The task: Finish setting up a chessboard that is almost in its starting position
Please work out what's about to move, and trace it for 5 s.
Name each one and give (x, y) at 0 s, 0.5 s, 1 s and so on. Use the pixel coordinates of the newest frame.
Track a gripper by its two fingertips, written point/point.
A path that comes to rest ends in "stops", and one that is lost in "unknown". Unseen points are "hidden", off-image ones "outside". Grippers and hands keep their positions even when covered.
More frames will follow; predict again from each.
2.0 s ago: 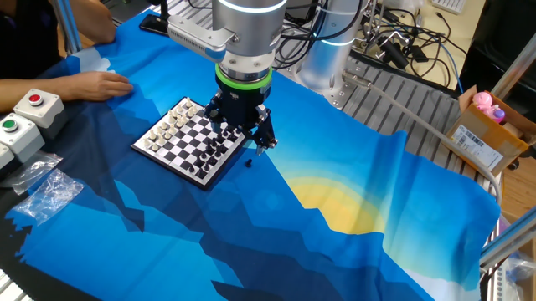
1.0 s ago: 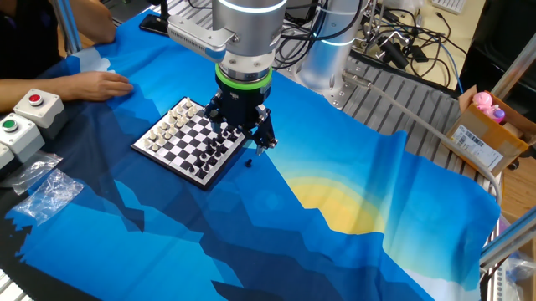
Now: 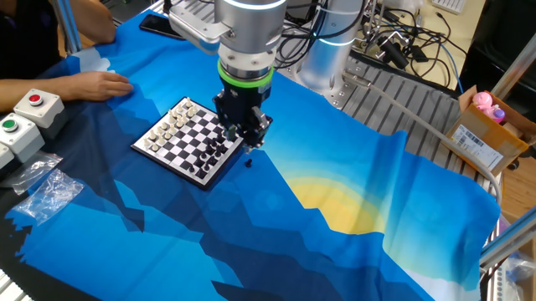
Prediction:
gripper: (249, 150)/(232, 138) (242, 149)/(241, 148) (241, 152)/(241, 152) (251, 140)/(251, 140) (251, 148)/(250, 147) (259, 156)/(244, 147) (259, 158)/(245, 150) (255, 162)/(247, 157) (257, 164)/(244, 156) (254, 163)/(247, 158) (255, 163)/(248, 159)

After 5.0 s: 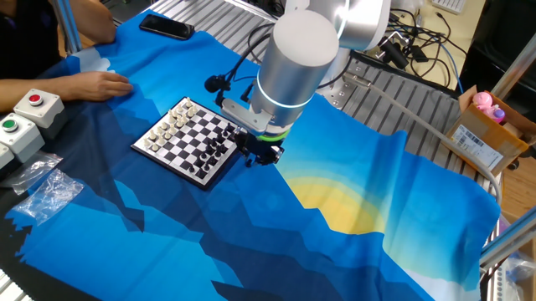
small black chess piece: (248, 163) (247, 161) (245, 154) (242, 153) (239, 152) (236, 150) (232, 145) (227, 135) stops
gripper: (255, 163)/(248, 159) (253, 161)/(250, 160) (243, 150)/(241, 149) (242, 150)/(239, 149) (242, 150)/(239, 148) (241, 152)/(239, 150) (237, 144)/(234, 142) (232, 136)/(229, 135) stops

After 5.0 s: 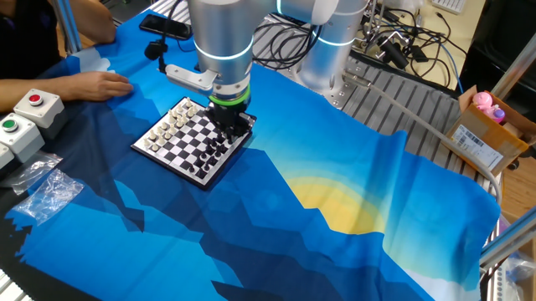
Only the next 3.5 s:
gripper: (233, 138)/(230, 137) (232, 139)/(230, 138) (232, 139)/(230, 138) (232, 140)/(229, 139) (234, 140)/(227, 138) (235, 136)/(228, 133) (243, 132)/(242, 132) (256, 136)/(256, 136)

